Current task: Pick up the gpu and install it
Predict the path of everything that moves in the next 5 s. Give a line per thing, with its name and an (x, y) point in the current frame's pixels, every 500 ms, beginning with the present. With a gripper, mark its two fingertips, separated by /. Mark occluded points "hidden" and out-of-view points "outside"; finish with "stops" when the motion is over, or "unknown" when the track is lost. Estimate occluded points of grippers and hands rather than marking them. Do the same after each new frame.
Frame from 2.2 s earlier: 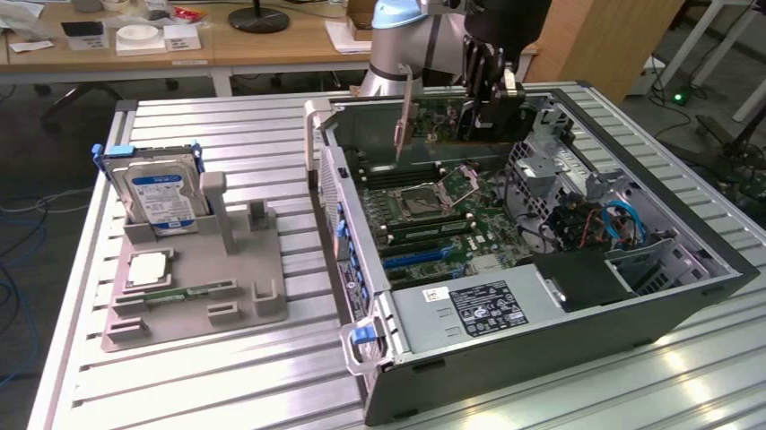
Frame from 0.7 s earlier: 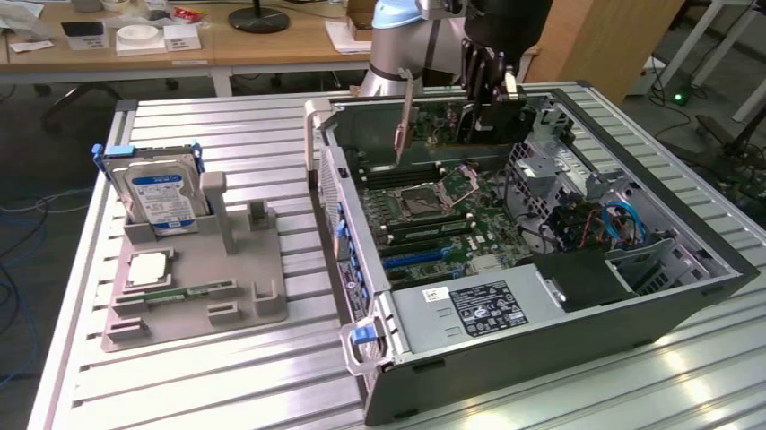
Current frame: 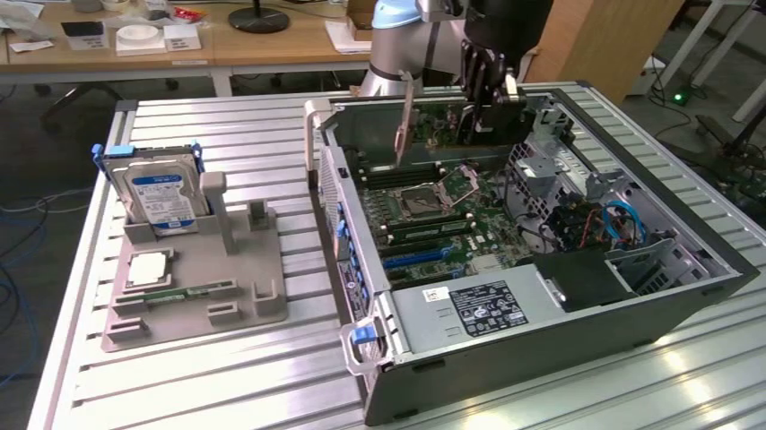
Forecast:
graphics card: (464, 123) (464, 125) (465, 126) (466, 129) (466, 136) (466, 142) (464, 146) (462, 150) (459, 155) (454, 159) (450, 164)
gripper: (469, 135)/(473, 145) (469, 136)/(473, 146) (470, 137)/(475, 147) (470, 140)/(475, 150) (472, 147)/(477, 157) (472, 151)/(477, 161) (469, 155)/(474, 165) (467, 160)/(472, 170) (465, 162)/(470, 172) (458, 166)/(463, 177) (456, 172)/(461, 182)

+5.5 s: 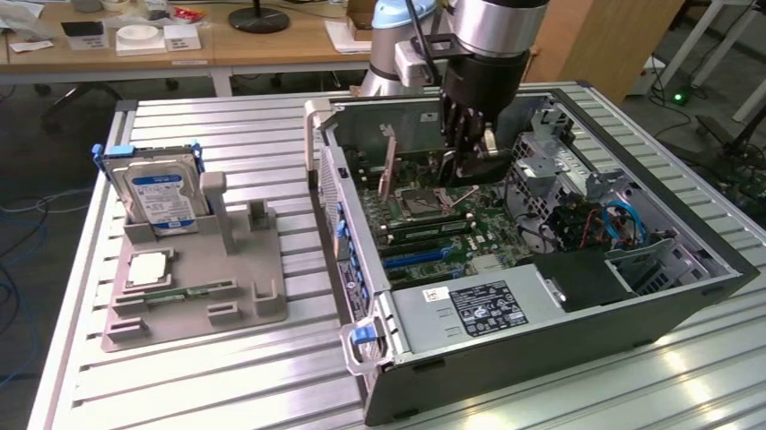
graphics card: (445, 168) (441, 174) (440, 177) (439, 182) (438, 186) (437, 190) (435, 195) (433, 200) (432, 204) (431, 208) (430, 212)
gripper: (450, 176)/(455, 186) (447, 180)/(451, 191) (446, 185)/(450, 195) (444, 189)/(449, 199) (443, 193)/(447, 204) (442, 195)/(447, 205) (439, 201)/(443, 211) (434, 206)/(438, 216) (433, 212)/(437, 222) (434, 215)/(438, 226) (433, 219)/(437, 229)

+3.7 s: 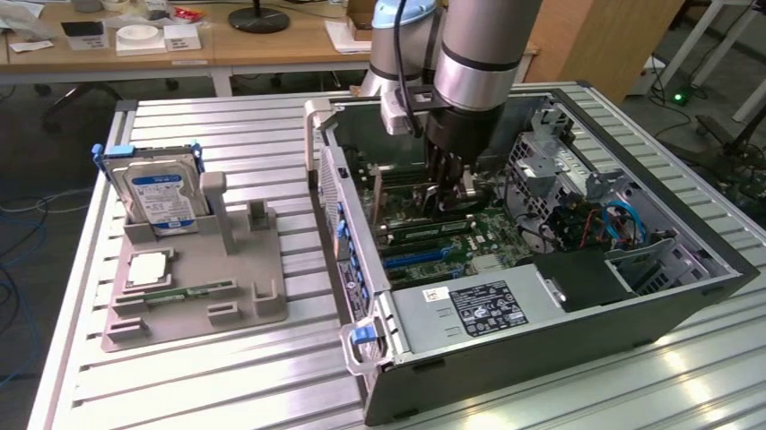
graphics card: (432, 202) (431, 206) (430, 210) (430, 214) (428, 217) (426, 221) (425, 223) (425, 227) (424, 230) stops
gripper: (433, 208)/(437, 218) (433, 213)/(437, 224) (433, 216)/(438, 227) (434, 220)/(438, 231) (431, 223)/(435, 234) (430, 226)/(434, 237) (427, 229)/(431, 240) (427, 233)/(431, 244) (427, 236)/(431, 247) stops

